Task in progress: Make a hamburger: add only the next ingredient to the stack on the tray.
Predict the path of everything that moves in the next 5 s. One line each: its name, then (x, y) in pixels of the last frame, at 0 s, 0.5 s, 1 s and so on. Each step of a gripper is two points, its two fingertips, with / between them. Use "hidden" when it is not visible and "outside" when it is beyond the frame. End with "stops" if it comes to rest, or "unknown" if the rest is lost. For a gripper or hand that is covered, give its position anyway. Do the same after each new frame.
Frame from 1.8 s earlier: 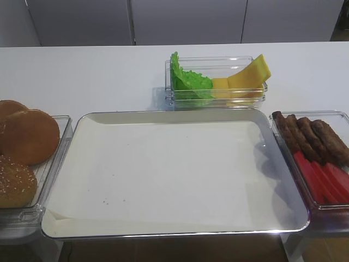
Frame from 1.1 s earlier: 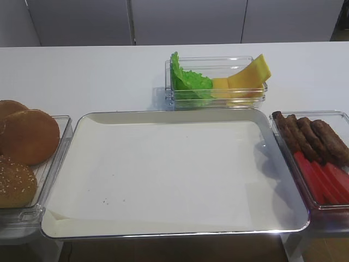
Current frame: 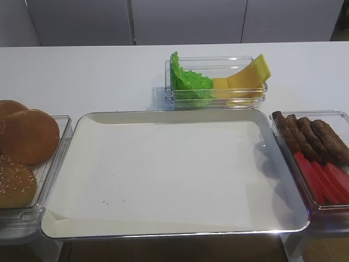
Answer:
bottom bun half: (5, 127) (5, 127) (5, 127) (5, 127) (5, 126) (5, 125) (5, 124) (3, 104) (16, 50) (84, 62) (143, 113)
plain bun half: (29, 137) (29, 137) (29, 137) (29, 137) (30, 137) (30, 135) (30, 133) (33, 130) (31, 138) (29, 143) (29, 143)
sesame top bun: (9, 182) (9, 182) (9, 182) (9, 182) (9, 182) (10, 179) (11, 176) stops
clear plastic bun container: (23, 170) (23, 170) (23, 170) (23, 170) (23, 170) (23, 167) (23, 164) stops
black robot gripper: outside outside (1, 86)/(0, 82) (1, 99)/(0, 95) (2, 109)/(0, 104) (2, 110)/(0, 105) (3, 110)/(0, 105) outside (4, 15)/(8, 5) (75, 52)/(81, 40) (138, 120)/(146, 104)

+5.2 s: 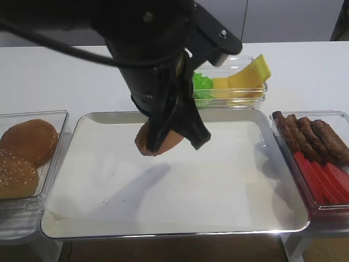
bottom bun half: (160, 134) (138, 138) (146, 154) (157, 158) (166, 158) (168, 160) (170, 163) (172, 166) stops
white paper sheet: (155, 175) (155, 175) (155, 174) (161, 171) (167, 168) (167, 168) stops
black robot gripper: (153, 150)/(162, 132) (149, 140)/(143, 128) (161, 160)/(151, 144) (173, 168)/(161, 150) (182, 169)/(169, 151) (176, 153)/(161, 135) (158, 115)/(139, 100) (141, 78)/(118, 65) (131, 55)/(105, 44) outside outside

